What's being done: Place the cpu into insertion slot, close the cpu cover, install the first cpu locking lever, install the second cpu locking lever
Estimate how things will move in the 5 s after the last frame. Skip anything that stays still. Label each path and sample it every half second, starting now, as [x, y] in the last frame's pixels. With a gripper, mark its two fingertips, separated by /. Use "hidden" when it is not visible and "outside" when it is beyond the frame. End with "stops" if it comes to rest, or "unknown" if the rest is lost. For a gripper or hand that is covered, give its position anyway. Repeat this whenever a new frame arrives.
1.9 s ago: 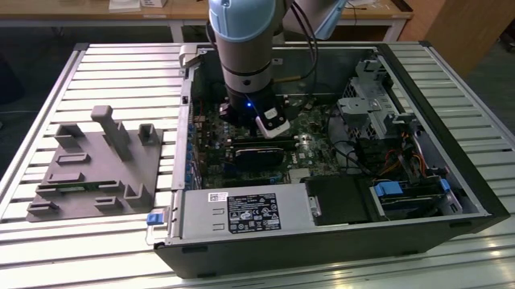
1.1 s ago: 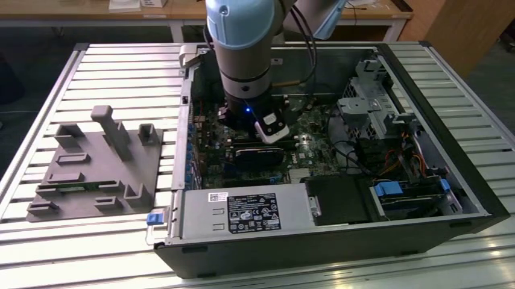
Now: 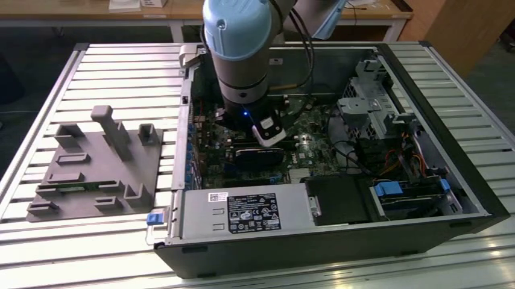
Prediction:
gripper: [251, 139]/[251, 139] [250, 138]/[250, 138] [249, 137]/[249, 137] [249, 137]/[248, 137] [249, 135]/[248, 135] [249, 131]/[249, 131] [250, 134]/[250, 134] [253, 138]/[253, 138] [259, 137]/[259, 137] [263, 134]/[262, 134] [265, 132]/[265, 132]

